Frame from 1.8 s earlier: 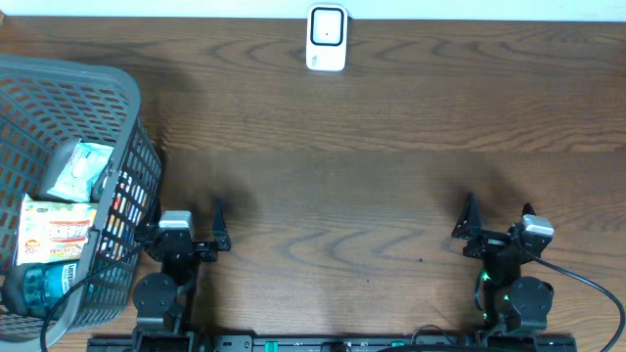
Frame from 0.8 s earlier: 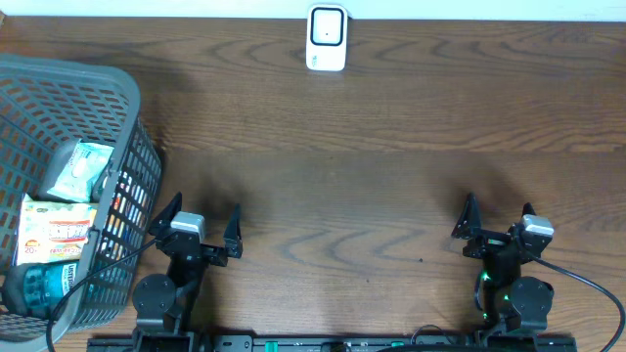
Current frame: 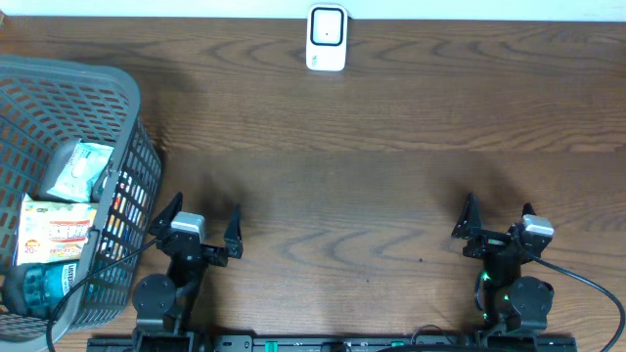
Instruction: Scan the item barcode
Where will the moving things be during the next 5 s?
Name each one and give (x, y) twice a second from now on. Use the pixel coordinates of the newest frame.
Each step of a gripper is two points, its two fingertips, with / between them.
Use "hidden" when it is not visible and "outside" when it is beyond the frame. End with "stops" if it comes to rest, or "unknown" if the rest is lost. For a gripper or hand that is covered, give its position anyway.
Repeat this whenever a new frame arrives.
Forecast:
yellow snack bag: (66, 232) (66, 232) (66, 232) (66, 232) (66, 232) (66, 232) (66, 217) (65, 193) (147, 179) (230, 165) (297, 155)
left gripper: (180, 192)/(238, 203) (180, 182)/(242, 202) (78, 135)/(199, 134) (68, 103)/(166, 137) (15, 147)/(51, 156) (43, 178)/(84, 181) (50, 185)/(84, 189) (44, 176)/(61, 186) (134, 169)/(155, 182) (224, 162)/(249, 179) (276, 152)/(310, 170)

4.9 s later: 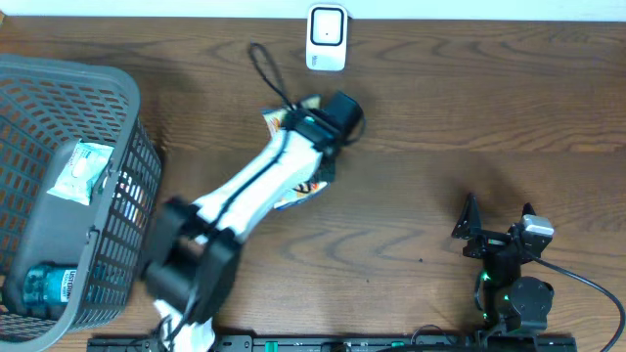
yellow snack bag: (296, 154) (300, 160) (304, 167) stops
teal mouthwash bottle: (61, 285) hidden hidden (61, 285) hidden hidden hidden hidden (78, 178) stops
left gripper: (296, 156)/(325, 176) (197, 132)/(251, 147) (98, 108)/(178, 117) (24, 186)/(64, 186) (40, 235)/(72, 221) (57, 274)/(78, 242) (59, 284)/(76, 249) (54, 259)/(74, 230) (0, 210)/(6, 166) (31, 203)/(42, 162) (61, 196)/(78, 158)

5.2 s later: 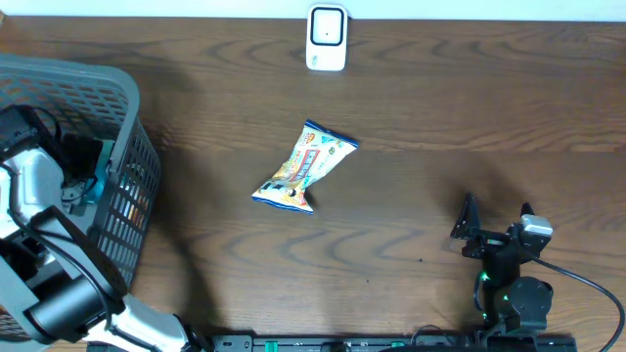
teal mouthwash bottle: (78, 178) (79, 180) (97, 177) (182, 153) (266, 128) (340, 143) (359, 184) stops
left gripper: (73, 193)/(92, 156) (76, 197)/(92, 165) (94, 195)/(109, 168) (174, 167)/(195, 154) (253, 139)/(281, 140) (325, 153)/(356, 160) (343, 185)/(371, 195) (305, 174)/(336, 183) (108, 139)/(147, 132) (70, 146)/(98, 161) (77, 154)/(92, 188)

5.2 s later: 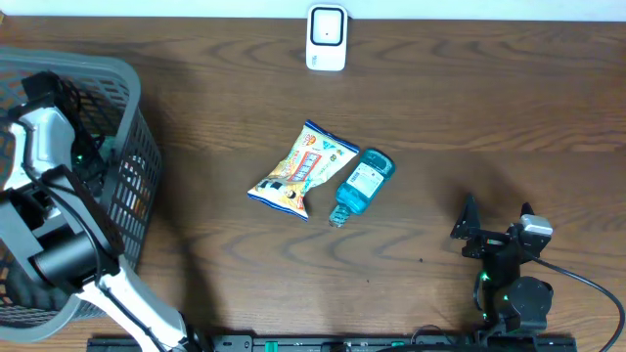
teal mouthwash bottle: (363, 186) (363, 186) (363, 186) (363, 186) (363, 186) (363, 186) (363, 186) (363, 186) (363, 186) (353, 183) (335, 177)
mint green wipes packet: (86, 164) (86, 168) (80, 176) (82, 175) (84, 172) (123, 149) (188, 115) (264, 102) (387, 173) (382, 185) (362, 181)
left gripper: (83, 152)/(94, 186) (86, 156)/(94, 176) (29, 147)/(51, 161) (57, 154)/(73, 185) (84, 155)/(90, 184) (121, 140)/(129, 162) (180, 109)/(191, 134) (252, 99)/(267, 124) (379, 176)/(401, 184) (369, 189)/(392, 195) (348, 185)/(373, 190)

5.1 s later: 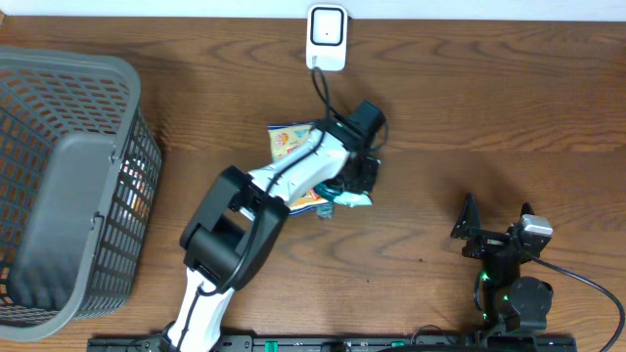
yellow snack bag: (297, 166) (291, 167) (285, 167) stops
left gripper: (344, 184)/(370, 189) (331, 153)/(362, 158) (318, 122)/(354, 127) (189, 152)/(224, 130) (61, 181)/(94, 132) (85, 183)/(110, 135) (90, 176)/(111, 142) (93, 180)/(111, 154) (85, 191)/(106, 169) (76, 202)/(99, 182) (75, 209)/(97, 188)

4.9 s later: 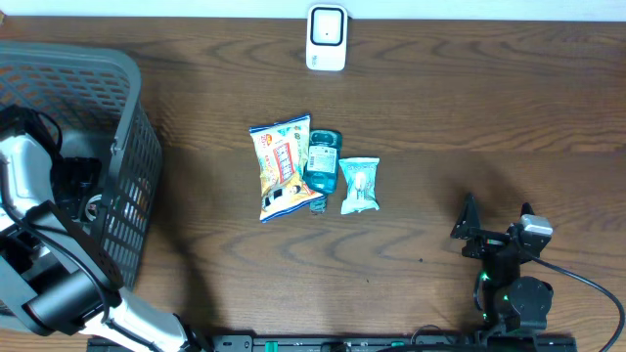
yellow snack bag: (285, 167) (285, 167) (285, 167) (285, 167) (285, 167) (285, 167) (285, 167) (285, 167) (273, 166) stops
teal mouthwash bottle: (322, 168) (322, 168) (322, 168) (322, 168) (322, 168) (322, 168) (321, 168) (320, 168) (310, 165) stops
mint green wipes packet: (360, 185) (360, 185) (360, 185) (360, 185) (360, 185) (360, 185) (359, 184) (356, 184) hidden hidden (336, 178)
small dark green box with round white label: (96, 207) (96, 207) (95, 207) (90, 192) (121, 144) (294, 141) (368, 157) (375, 185) (373, 193) stops
left gripper: (74, 207)/(96, 186) (80, 215)/(100, 196) (81, 215)/(99, 197) (78, 202)/(94, 184) (111, 155)/(127, 138) (283, 147)/(305, 143) (356, 159)/(381, 161) (363, 185)/(391, 188) (361, 188)/(399, 190) (217, 162)/(257, 154) (73, 137)/(113, 117)

